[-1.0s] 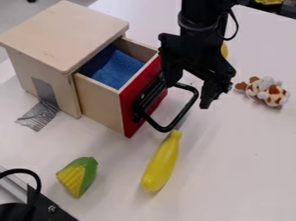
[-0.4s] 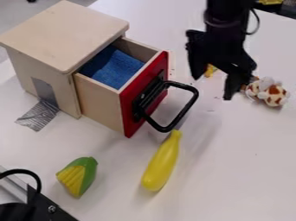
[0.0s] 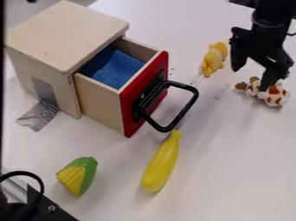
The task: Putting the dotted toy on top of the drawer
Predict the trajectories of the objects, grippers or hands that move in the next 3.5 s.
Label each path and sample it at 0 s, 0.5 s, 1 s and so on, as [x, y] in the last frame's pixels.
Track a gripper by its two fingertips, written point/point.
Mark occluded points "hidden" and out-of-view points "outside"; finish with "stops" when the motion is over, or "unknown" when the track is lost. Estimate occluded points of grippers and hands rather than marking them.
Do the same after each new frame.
white plush toy with brown spots: [265, 91] [265, 91] [267, 87] [267, 74] [217, 27] [131, 11] [75, 27] [55, 36]
black robot gripper: [235, 71]/[263, 90] [248, 74]/[274, 91] [254, 76]/[274, 89] [260, 66]/[270, 73] [208, 19]/[215, 24] [121, 4]/[128, 7] [64, 18]/[72, 23] [42, 27]/[53, 32]

